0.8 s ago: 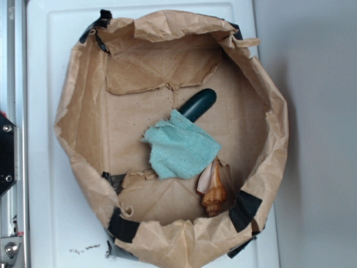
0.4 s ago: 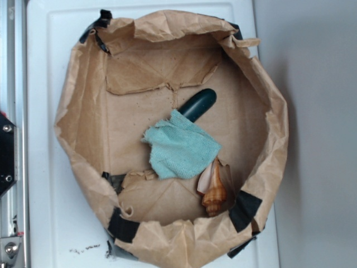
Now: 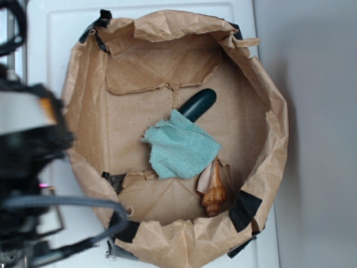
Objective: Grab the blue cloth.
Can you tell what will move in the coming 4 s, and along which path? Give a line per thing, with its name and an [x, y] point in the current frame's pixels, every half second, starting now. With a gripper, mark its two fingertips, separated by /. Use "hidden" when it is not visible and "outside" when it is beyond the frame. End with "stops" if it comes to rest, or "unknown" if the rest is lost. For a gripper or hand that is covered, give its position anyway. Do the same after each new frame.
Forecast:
robot's right gripper: [33, 128]/[51, 212] [81, 137]/[110, 209] [82, 138]/[112, 209] [128, 144]/[157, 202] [142, 152]/[167, 200] [142, 170]/[163, 213] [159, 182]/[171, 204] [172, 192]/[179, 205] [199, 175]/[209, 188]

